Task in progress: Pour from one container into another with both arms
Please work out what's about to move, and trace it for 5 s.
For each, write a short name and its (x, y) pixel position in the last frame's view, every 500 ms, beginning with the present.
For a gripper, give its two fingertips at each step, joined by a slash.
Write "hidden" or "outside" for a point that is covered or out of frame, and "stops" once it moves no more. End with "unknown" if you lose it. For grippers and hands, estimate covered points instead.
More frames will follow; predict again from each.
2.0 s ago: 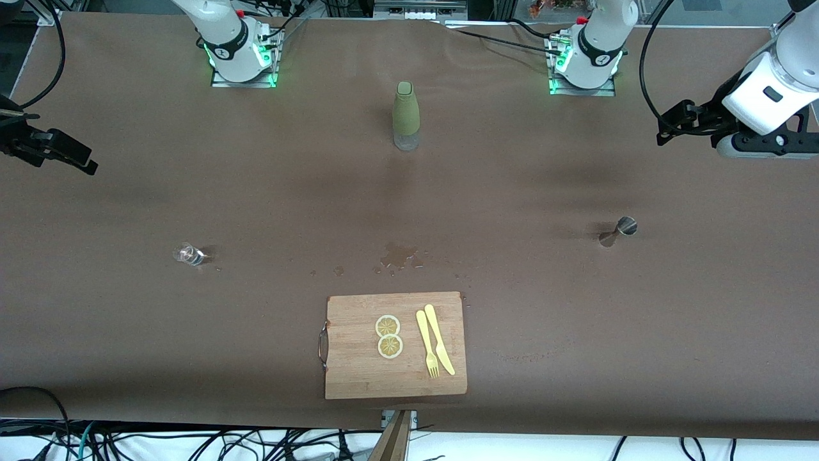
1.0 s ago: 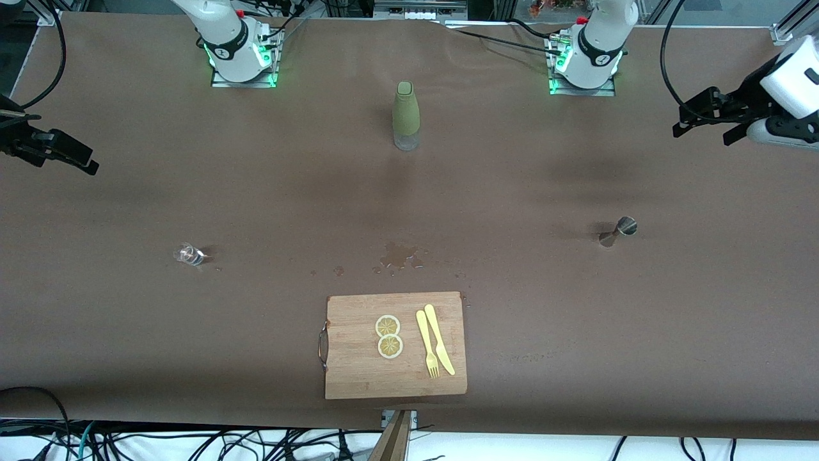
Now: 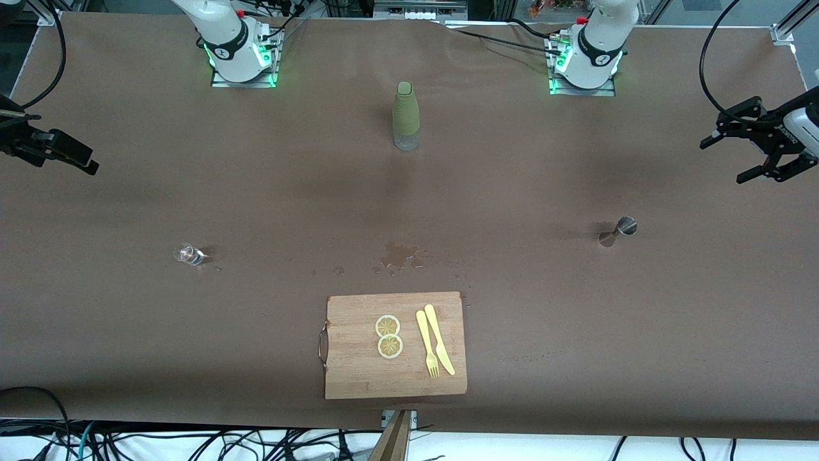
robot's left gripper: (702, 148)/(736, 179) (715, 158)/(739, 197) (686, 181)/(705, 218) (663, 198)/(681, 232) (642, 212)/(659, 243) (621, 223)/(638, 254) (615, 225)/(632, 255) (603, 225)/(618, 255) (599, 229)/(612, 255) (600, 239)/(605, 248) (595, 239)/(596, 242)
robot's right gripper: (44, 162)/(93, 170) (46, 162)/(95, 169) (58, 174)/(108, 174) (87, 207)/(122, 184) (105, 233)/(123, 198) (122, 247)/(133, 209) (151, 255)/(159, 219) (161, 265)/(169, 231) (171, 277)/(181, 244) (183, 279)/(192, 246) (188, 278)/(196, 245)

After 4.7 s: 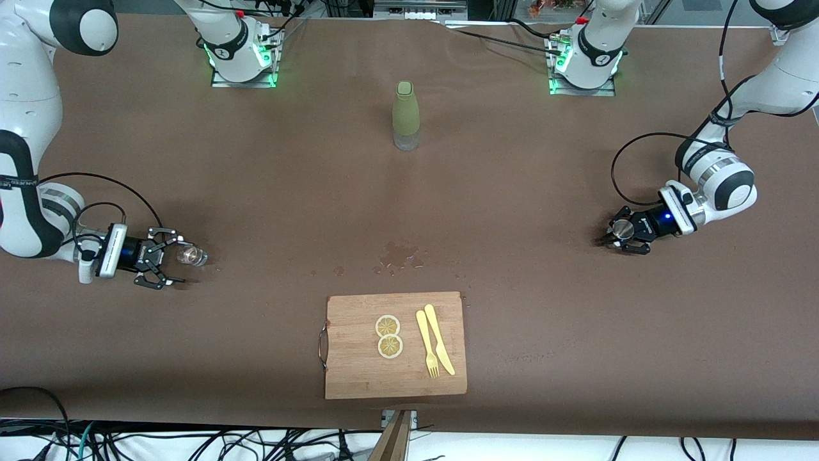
small clear glass: (193, 256) (193, 256) (193, 256) (193, 257) (195, 258) (207, 260) (240, 263) (272, 265) (301, 265) (321, 258) (333, 254)
metal jigger: (616, 233) (604, 231) (586, 229) (549, 229) (519, 229) (512, 229) (487, 226) (461, 224) (438, 221) (425, 217) (420, 225)
robot's left gripper: (600, 241)/(603, 246) (587, 238)/(588, 241) (572, 236)/(573, 240) (531, 234)/(531, 237) (501, 236)/(501, 239) (498, 234)/(498, 238) (473, 228)/(473, 232) (440, 227)/(441, 230) (424, 227)/(425, 231) (409, 223)/(410, 227) (407, 233)/(407, 236)
robot's right gripper: (184, 279)/(193, 246) (189, 278)/(197, 245) (195, 274)/(201, 245) (198, 272)/(202, 247) (202, 268)/(205, 251) (216, 270)/(218, 252) (248, 272)/(251, 255) (289, 277)/(293, 259) (308, 274)/(314, 255) (328, 267)/(334, 248) (337, 266)/(344, 247)

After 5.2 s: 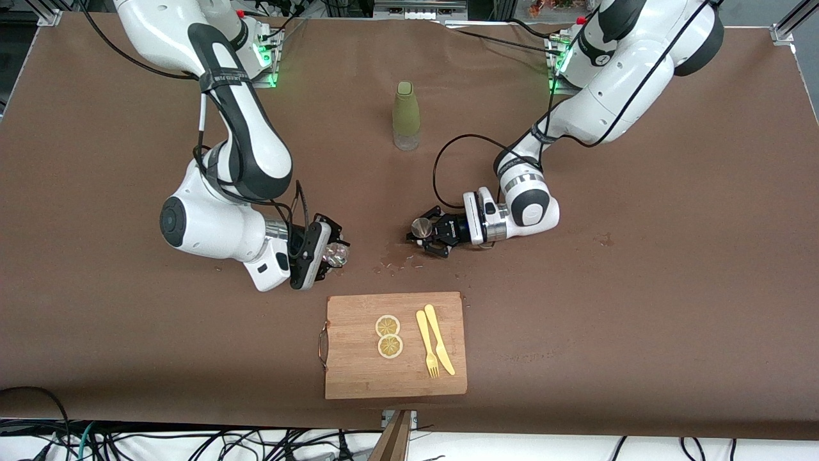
small clear glass: (337, 254) (363, 239) hidden hidden hidden hidden hidden hidden hidden hidden (367, 250)
robot's right gripper: (339, 265)/(346, 246) (365, 249)/(370, 229) (378, 240)/(384, 222) (389, 235)/(395, 216) (394, 234)/(400, 216) (393, 239)/(399, 220) (391, 240)/(396, 221) (393, 238)/(398, 220) (395, 237)/(400, 219) (391, 239)/(398, 221) (374, 254)/(383, 236)

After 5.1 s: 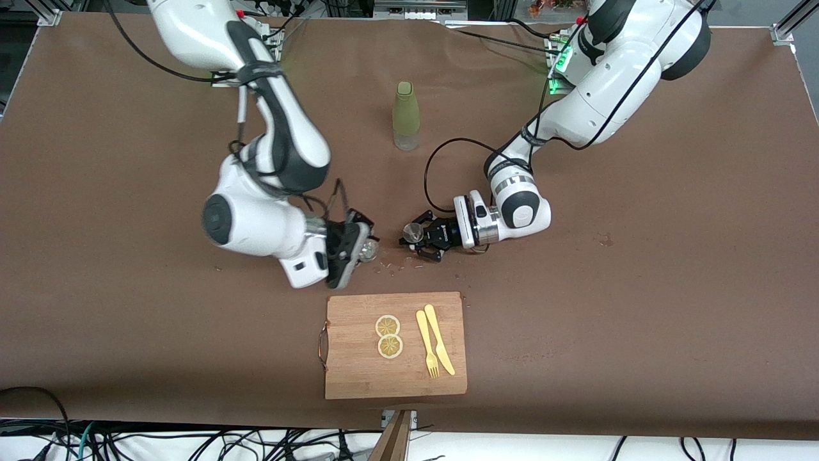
small clear glass: (367, 250) (306, 257) (245, 264) (215, 257) (200, 249) stops
metal jigger: (412, 234) (448, 247) (485, 260) (541, 254) (599, 242) (622, 229) (619, 221) stops
robot's left gripper: (398, 242)/(399, 246) (411, 257)/(412, 260) (461, 276)/(463, 280) (520, 263)/(521, 267) (580, 251)/(581, 255) (605, 235)/(606, 238) (600, 227)/(601, 230) (599, 224)/(600, 227) (596, 222)/(598, 227) (598, 213)/(605, 235) (624, 198)/(632, 230)
robot's right gripper: (368, 258)/(376, 240) (311, 276)/(317, 257) (256, 278)/(260, 258) (219, 268)/(222, 248) (208, 259)/(210, 241) (218, 259)/(220, 241) (213, 258)/(215, 241) (211, 259)/(214, 240) (196, 263)/(201, 230) (164, 250)/(168, 216) (123, 235)/(134, 199)

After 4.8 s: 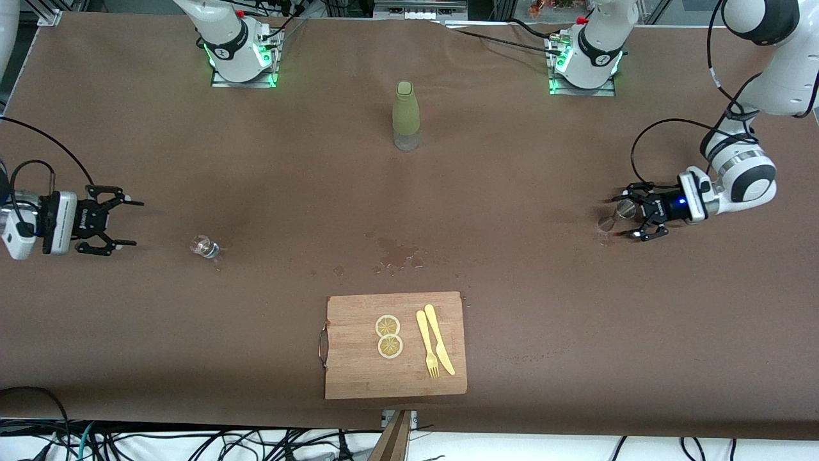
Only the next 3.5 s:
robot's left gripper: (613, 202)/(622, 233) (652, 190)/(660, 223) (688, 183)/(697, 219) (690, 175)/(710, 207) (655, 164)/(692, 181) (669, 139)/(717, 143) (689, 114)/(739, 118) (679, 111)/(730, 116)
robot's right gripper: (134, 241)/(141, 205) (119, 224)/(140, 191) (120, 204)/(159, 183) (119, 193)/(165, 182) (74, 158)/(125, 154) (40, 130)/(93, 133) (35, 137)/(88, 141) (30, 146)/(84, 150)

